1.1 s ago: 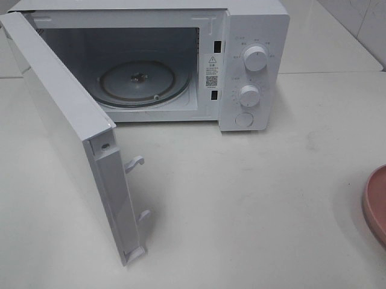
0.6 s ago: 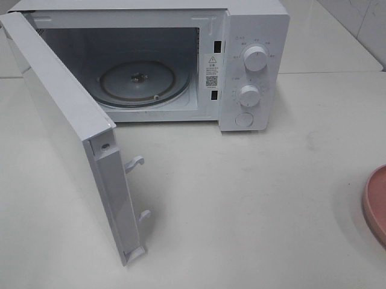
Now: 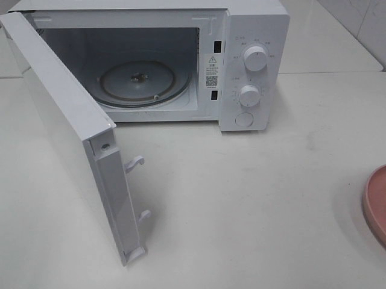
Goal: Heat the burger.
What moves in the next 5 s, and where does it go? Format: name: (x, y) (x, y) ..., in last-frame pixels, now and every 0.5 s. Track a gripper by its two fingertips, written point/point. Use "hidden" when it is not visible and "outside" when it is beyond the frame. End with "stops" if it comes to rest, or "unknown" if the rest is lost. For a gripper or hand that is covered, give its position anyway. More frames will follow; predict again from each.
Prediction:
white microwave door: (70, 125) (70, 125) (70, 125) (70, 125) (70, 125) (70, 125) (70, 125) (70, 125) (70, 125) (79, 120) (112, 99)
black robot gripper: outside outside outside outside outside outside outside outside (19, 96)/(16, 134) (52, 99)/(53, 132) (100, 88)/(115, 112)

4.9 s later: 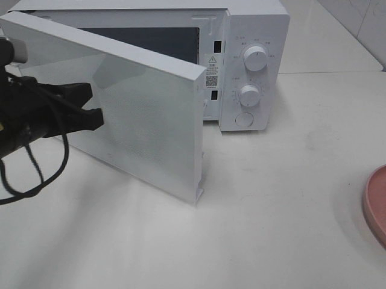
white microwave door: (110, 104) (122, 83) (122, 75) stops
black robot gripper: (91, 92)/(103, 118) (136, 72)/(166, 89) (167, 67)/(198, 83) (178, 71)/(209, 88) (169, 73)/(200, 90) (198, 127)/(202, 140) (174, 146)/(176, 154) outside outside outside outside

